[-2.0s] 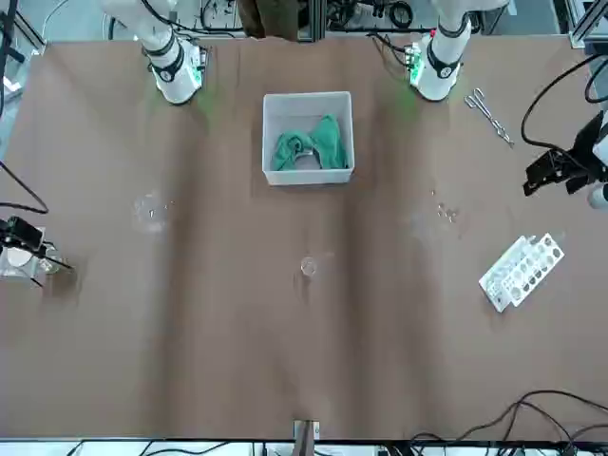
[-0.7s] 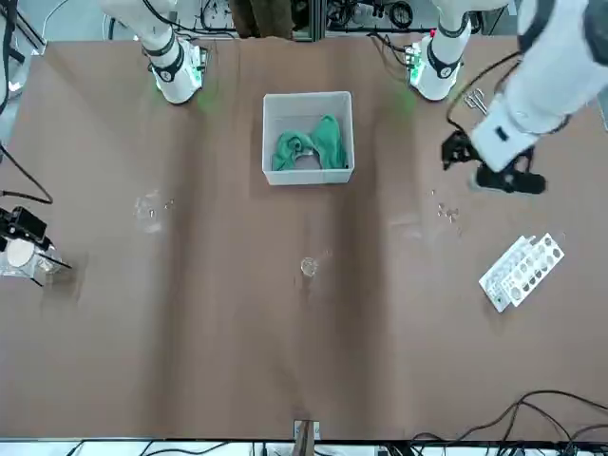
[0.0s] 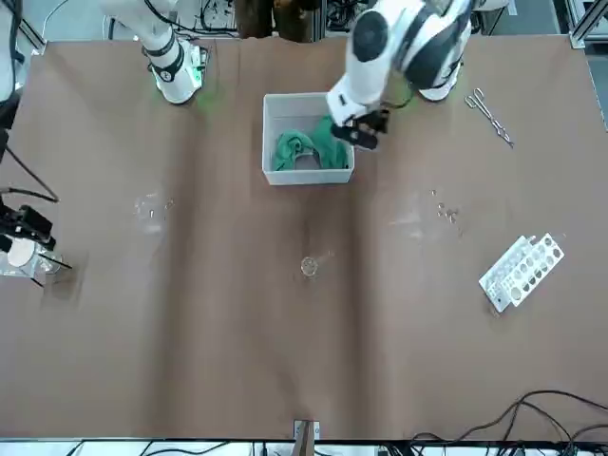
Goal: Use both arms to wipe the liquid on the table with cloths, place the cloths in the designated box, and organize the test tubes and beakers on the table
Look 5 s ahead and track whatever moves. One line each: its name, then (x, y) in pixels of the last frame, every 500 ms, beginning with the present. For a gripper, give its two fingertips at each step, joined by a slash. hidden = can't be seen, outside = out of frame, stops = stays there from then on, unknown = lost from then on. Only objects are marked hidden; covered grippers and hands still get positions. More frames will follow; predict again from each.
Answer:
green cloth: (328, 143) (328, 143) (328, 143) (328, 143) (328, 144) (330, 150) (337, 166) (377, 198) (397, 220) (389, 216) (394, 208)
left gripper: outside (103, 228)/(95, 195) (122, 239)/(115, 207) (147, 252)/(139, 221) (150, 255)/(142, 224) (155, 250)/(147, 220) (185, 226)/(174, 199) (237, 186)/(222, 167) (298, 139)/(279, 131) (304, 152)/(283, 142) (295, 152)/(288, 147)
right gripper: (353, 139)/(361, 116) (327, 151)/(339, 133) (323, 155)/(335, 138) (325, 156)/(335, 141) (327, 152)/(332, 146) (330, 152)/(333, 148) (339, 164)/(343, 160) (378, 193)/(382, 188) (396, 221)/(400, 217) (392, 225)/(396, 220) (400, 215)/(404, 210)

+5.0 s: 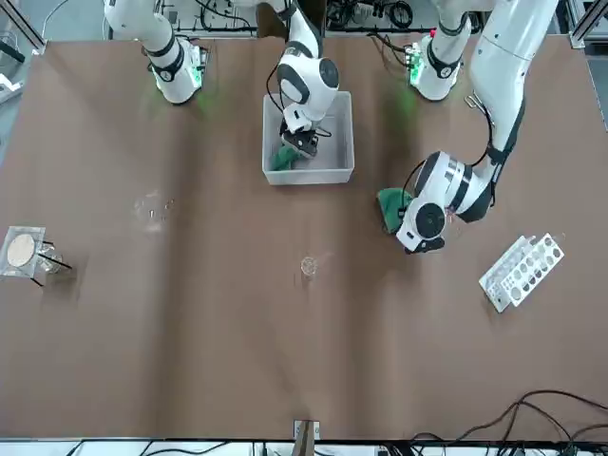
green cloth: (394, 208) (411, 189) (440, 168) (463, 164) (456, 195) (426, 228) (435, 222) (452, 213) (464, 198) (449, 210) (421, 227)
green cloth: (289, 154) (287, 155) (277, 157) (211, 196) (161, 225) (161, 213) (161, 204) (180, 205) (174, 218) (159, 227) (152, 230)
left gripper: (295, 152)/(288, 147) (294, 151)/(289, 148) (282, 151)/(277, 148) (215, 198)/(209, 194) (162, 222)/(160, 218) (161, 211)/(159, 206) (163, 204)/(160, 199) (183, 204)/(180, 199) (178, 213)/(175, 209) (164, 220)/(161, 216) (158, 224)/(155, 219)
right gripper: (400, 215)/(404, 210) (414, 197)/(418, 192) (441, 177)/(445, 172) (464, 172)/(467, 167) (453, 200)/(457, 196) (425, 229)/(429, 225) (433, 227)/(437, 223) (452, 219)/(456, 215) (465, 201)/(470, 197) (449, 213)/(454, 209) (421, 228)/(426, 226)

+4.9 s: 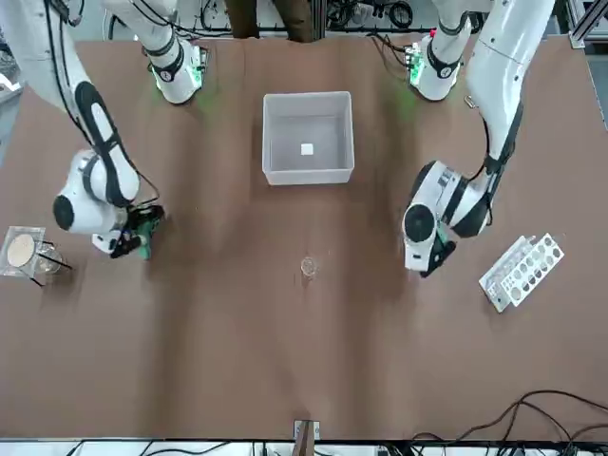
green cloth: (432, 226) (378, 231) (353, 163) (341, 134) (333, 140) (327, 143) stops
green cloth: (146, 232) (176, 223) (146, 225) (149, 217) (168, 210) (153, 213) (137, 217) (191, 192) (261, 158) (299, 139) (295, 147)
left gripper: (152, 225)/(149, 220) (181, 218)/(179, 213) (151, 218)/(148, 213) (154, 213)/(151, 208) (174, 207)/(171, 202) (160, 209)/(157, 204) (142, 213)/(139, 208) (196, 189)/(193, 184) (266, 155)/(263, 150) (306, 137)/(303, 130) (307, 148)/(304, 129)
right gripper: (430, 229)/(435, 226) (386, 226)/(390, 223) (355, 158)/(360, 155) (341, 132)/(345, 129) (329, 141)/(343, 131) (338, 159)/(358, 142) (367, 191)/(387, 174) (364, 232)/(381, 218) (344, 256)/(351, 240) (336, 263)/(330, 245) (332, 260)/(326, 247)

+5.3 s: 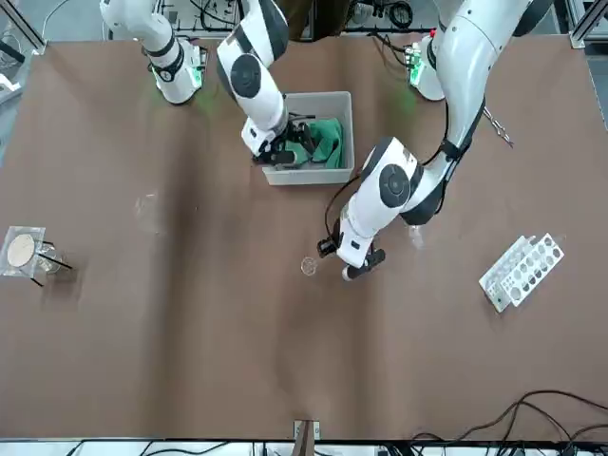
clear glass test tube: (319, 260) (319, 260) (319, 260) (319, 260) (318, 262) (330, 252) (371, 249) (452, 257) (507, 258) (537, 250) (553, 244)
left gripper: (308, 155)/(305, 128) (248, 205)/(246, 175) (222, 249)/(226, 212) (227, 272)/(235, 233) (242, 280)/(245, 240) (269, 276)/(269, 239) (291, 276)/(290, 240) (300, 283)/(299, 248) (311, 279)/(311, 247) (315, 274)/(315, 250) (316, 273)/(316, 255)
right gripper: (330, 258)/(323, 248) (328, 257)/(324, 250) (328, 256)/(324, 251) (328, 256)/(324, 251) (326, 258)/(322, 252) (339, 247)/(336, 241) (382, 243)/(378, 237) (464, 253)/(460, 247) (521, 255)/(518, 249) (554, 246)/(550, 241) (571, 241)/(567, 236)

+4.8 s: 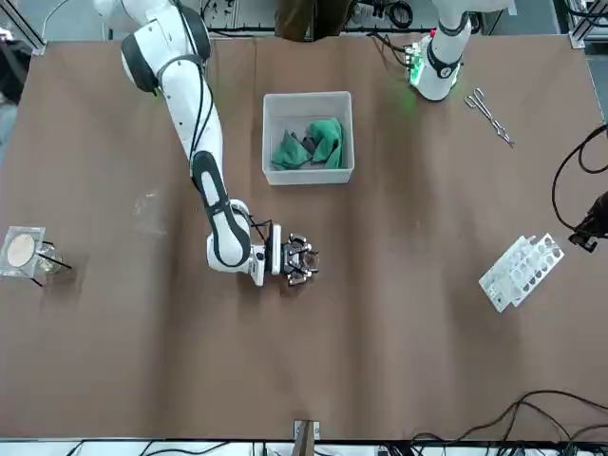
small glass beaker: (310, 261) (300, 272) (264, 299) (212, 302) (161, 294) (108, 281) (49, 250) (18, 230) (10, 225) (10, 225) (13, 229)
left gripper: (317, 271)/(317, 253) (307, 281)/(308, 263) (271, 309)/(274, 289) (220, 313)/(223, 292) (171, 305)/(174, 283) (120, 292)/(123, 269) (63, 263)/(67, 239) (29, 243)/(35, 223) (19, 238)/(27, 219) (17, 238)/(26, 219) (19, 242)/(29, 224)
right gripper: (573, 241)/(569, 237) (568, 241)/(564, 237) (563, 246)/(560, 241) (560, 249)/(556, 243) (559, 250)/(555, 244) (559, 247)/(555, 237) (567, 226)/(559, 204) (553, 184)/(546, 158) (552, 187)/(545, 158) (555, 199)/(547, 168) (555, 199)/(547, 168)

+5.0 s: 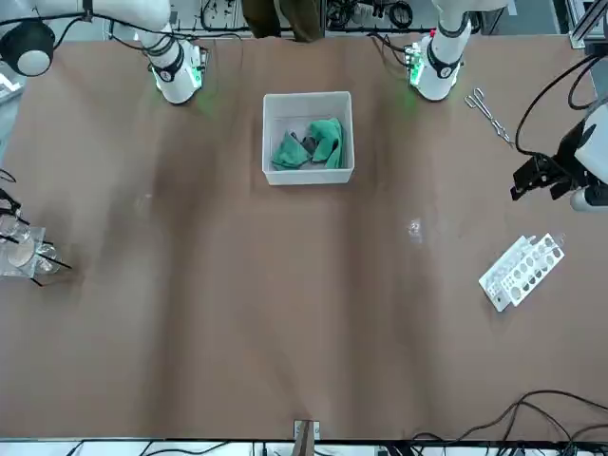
left gripper: (19, 242)/(29, 224) (24, 249)/(34, 230) (22, 251)/(35, 231) (16, 257)/(35, 226) (5, 236)/(19, 206) outside (26, 282)/(35, 237) (70, 313)/(81, 266) (93, 313)/(108, 271) (75, 277)/(83, 242) (51, 258)/(52, 231)

